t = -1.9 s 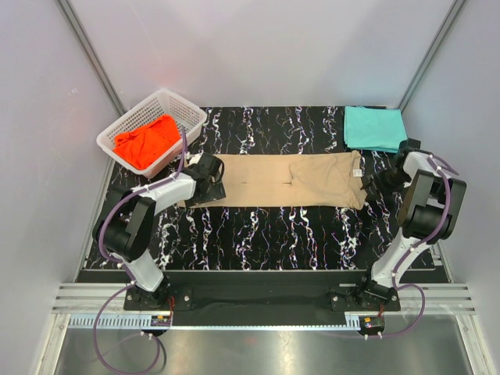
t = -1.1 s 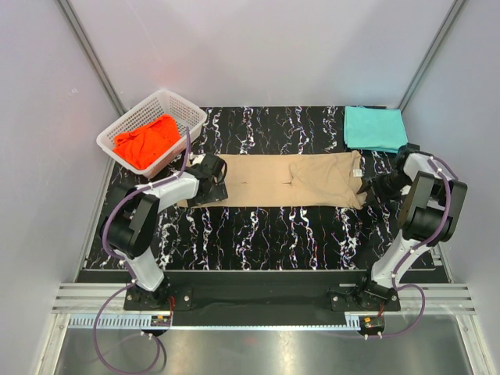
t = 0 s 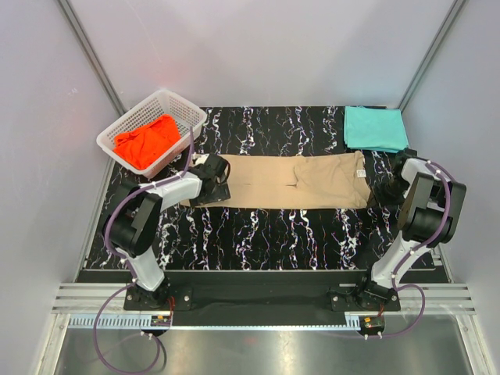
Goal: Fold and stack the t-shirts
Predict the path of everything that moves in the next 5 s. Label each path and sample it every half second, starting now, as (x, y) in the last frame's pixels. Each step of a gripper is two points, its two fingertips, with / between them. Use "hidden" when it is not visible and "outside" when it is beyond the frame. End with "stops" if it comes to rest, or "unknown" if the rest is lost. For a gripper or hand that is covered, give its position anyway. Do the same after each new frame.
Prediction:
tan t-shirt: (277, 182) (282, 184) (283, 184) (283, 184) (283, 184) (282, 186) (277, 190) (271, 195) (268, 197) stops
robot's left gripper: (199, 203)/(221, 198) (202, 208)/(225, 202) (209, 189)/(233, 183) (201, 190)/(223, 184) (199, 195)/(221, 188) (203, 191)/(226, 184) (209, 198)/(232, 194) (198, 208)/(220, 201) (177, 237)/(198, 224) (178, 218)/(202, 207) (180, 224)/(202, 213)
robot's right gripper: (369, 208)/(369, 208) (374, 210)/(374, 210) (375, 197)/(378, 201) (367, 199)/(367, 199) (372, 201)/(372, 201) (373, 177)/(376, 182) (365, 163)/(369, 168) (357, 174)/(361, 178) (336, 168)/(341, 171) (340, 160)/(343, 161) (348, 158)/(353, 161)

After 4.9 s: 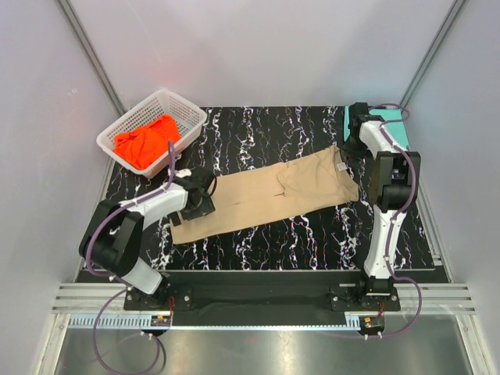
tan t-shirt: (266, 196) (266, 195) (262, 199) (260, 196) (260, 184) (260, 181) (261, 181) (261, 181) (262, 178) stops
robot's left gripper: (180, 222)/(204, 213) (179, 225)/(200, 211) (167, 231)/(188, 215) (158, 208)/(181, 192) (198, 209)/(222, 205) (215, 218)/(237, 217) (212, 225)/(235, 223) (211, 224)/(234, 221) (209, 222)/(233, 217) (213, 224)/(236, 217) (215, 228)/(239, 225)
robot's right gripper: (348, 161)/(352, 163) (332, 172)/(337, 179) (315, 174)/(320, 181) (315, 166)/(321, 172) (302, 141)/(310, 146) (307, 126)/(317, 132) (338, 145)/(346, 153) (335, 146)/(341, 152) (340, 146)/(340, 146) (336, 138)/(336, 138) (329, 124)/(336, 129)

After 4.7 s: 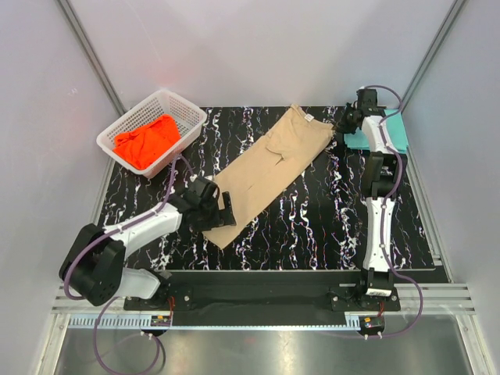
tan t-shirt: (264, 175) (263, 175) (262, 175) (262, 175) (262, 176) (267, 185) (273, 195) (273, 195) (273, 195) (273, 195) (278, 189)
robot's left gripper: (211, 228)/(235, 223) (216, 229)/(240, 227) (177, 188)/(202, 179) (150, 187)/(177, 178) (151, 189)/(175, 177) (167, 193)/(190, 184) (199, 220)/(222, 218) (204, 240)/(225, 238) (211, 241)/(223, 240) (213, 239)/(222, 238) (204, 240)/(224, 237)
robot's right gripper: (334, 130)/(334, 130) (330, 122)/(342, 130) (284, 157)/(292, 162) (233, 214)/(240, 217) (229, 229)/(233, 229) (247, 242)/(251, 242) (279, 254)/(287, 254) (313, 161)/(326, 169) (325, 139)/(335, 147) (324, 134)/(330, 140) (324, 127)/(324, 127)

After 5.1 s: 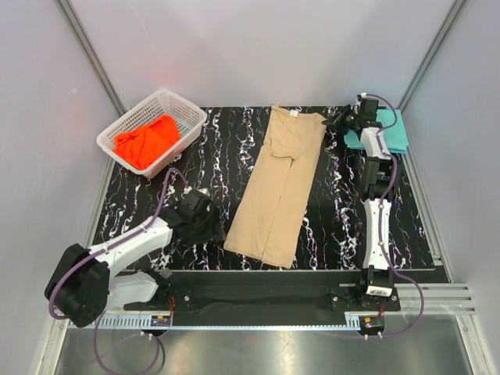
robot's left gripper: (206, 241)/(225, 238) (220, 238)/(239, 236) (229, 237)/(233, 237) (227, 241)/(230, 241) (219, 240)/(234, 240) (225, 240)/(236, 240) (226, 242)/(235, 241) (230, 247)/(230, 247) (228, 256)/(239, 256) (235, 256)/(243, 256) (239, 258)/(239, 258)
robot's right gripper: (323, 124)/(323, 124) (322, 117)/(326, 122) (336, 111)/(345, 120) (304, 179)/(318, 187) (293, 253)/(305, 260) (291, 259)/(298, 264) (292, 263)/(292, 263) (303, 267)/(303, 267) (306, 268)/(311, 271) (307, 271)/(313, 275) (308, 272)/(308, 272)

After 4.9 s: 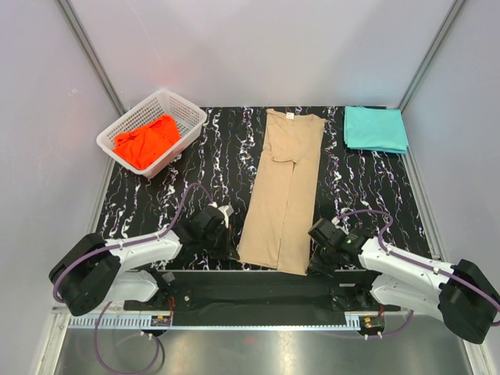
tan t-shirt: (284, 191) (284, 191) (284, 191) (284, 191) (285, 191) (286, 188) (287, 173) (289, 162) (289, 159) stops
robot's left gripper: (239, 257)/(239, 257) (239, 258)/(239, 258) (239, 258)/(239, 258) (239, 258)/(239, 258) (240, 259)/(240, 259) (249, 246)/(249, 246) (252, 200)/(252, 200) (265, 159)/(265, 159) (266, 152)/(266, 152) (263, 150)/(265, 149) (251, 155)/(260, 152)
robot's right gripper: (308, 272)/(309, 273) (307, 269)/(311, 272) (307, 270)/(314, 274) (304, 268)/(311, 273) (308, 269)/(308, 269) (309, 257)/(309, 257) (312, 210)/(312, 210) (320, 168)/(320, 168) (318, 163)/(318, 163) (319, 157)/(320, 157) (317, 156)/(324, 158)

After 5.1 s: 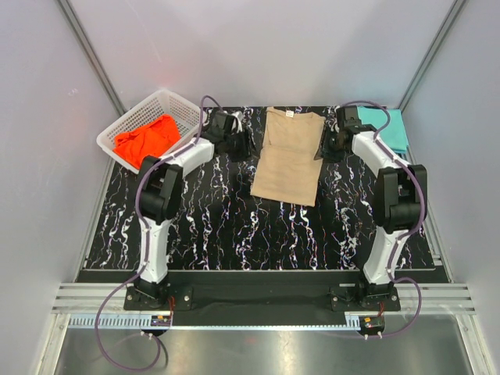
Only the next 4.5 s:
tan t-shirt: (289, 157) (288, 158) (287, 159) (284, 165) (275, 178) (271, 182) stops
robot's left gripper: (250, 159)/(259, 157) (248, 184)/(258, 182) (256, 187)/(257, 187) (253, 189)/(253, 189) (247, 215)/(247, 215) (237, 220)/(249, 217) (235, 187)/(244, 186) (239, 185)/(248, 185) (247, 181)/(247, 181) (243, 181)/(243, 181)
robot's right gripper: (316, 159)/(323, 161) (315, 188)/(324, 192) (316, 196)/(324, 200) (316, 201)/(324, 205) (315, 209)/(322, 213) (310, 205)/(317, 209) (303, 192)/(308, 195) (301, 186)/(304, 188) (302, 185)/(302, 185) (302, 181)/(302, 181)

